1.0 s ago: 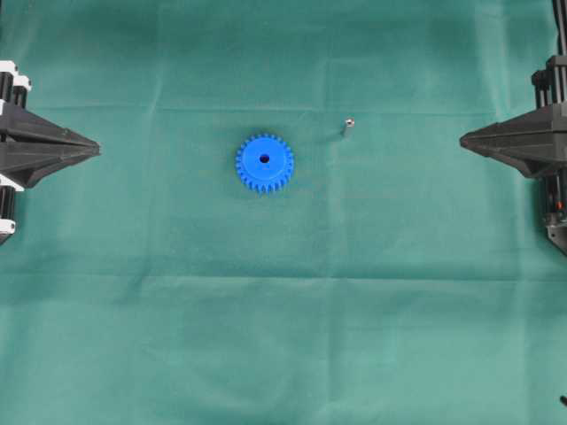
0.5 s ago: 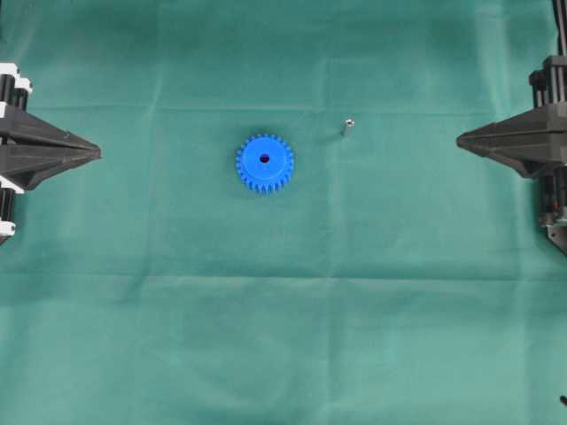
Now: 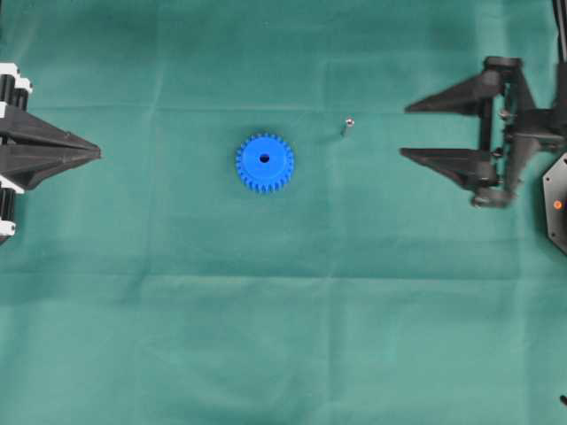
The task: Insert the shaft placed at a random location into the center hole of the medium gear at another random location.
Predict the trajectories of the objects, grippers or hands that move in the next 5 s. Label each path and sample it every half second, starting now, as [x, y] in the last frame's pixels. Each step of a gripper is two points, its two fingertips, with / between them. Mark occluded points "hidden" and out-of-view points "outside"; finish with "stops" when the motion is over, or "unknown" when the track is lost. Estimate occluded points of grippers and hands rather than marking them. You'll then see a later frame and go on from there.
small metal shaft: [347, 127] [347, 127] [347, 127] [347, 127] [346, 125] [345, 111] [325, 118] [305, 126] [278, 138] [266, 147] [265, 153]
robot's left gripper: [74, 133]/[73, 140] [76, 135]/[76, 141] [80, 136]/[79, 143] stops
robot's right gripper: [395, 156]/[400, 100] [344, 141]/[355, 91] [338, 141]/[351, 97] [338, 135]/[347, 105] [341, 123]/[343, 116] [339, 107]/[342, 100] [342, 99]/[344, 92] [297, 123]/[299, 115] [257, 139]/[258, 131] [256, 144]/[257, 136] [255, 153]/[256, 145]

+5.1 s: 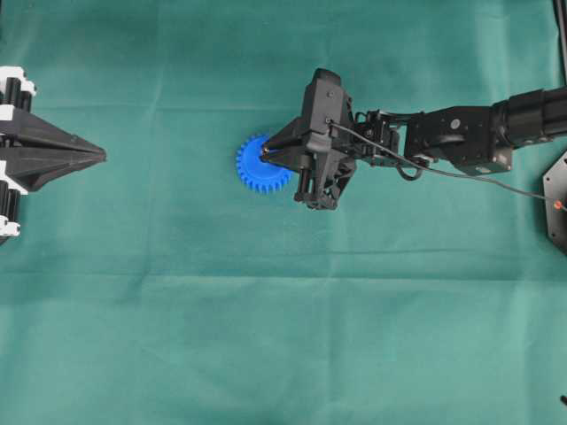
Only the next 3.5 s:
robot's right gripper: [255, 154]/[256, 147] [256, 157]/[257, 149] [256, 158]/[258, 147] [254, 179]/[261, 132] [254, 169]/[262, 118] [286, 157]/[293, 101] [331, 158]/[338, 101] [363, 159]/[369, 101]

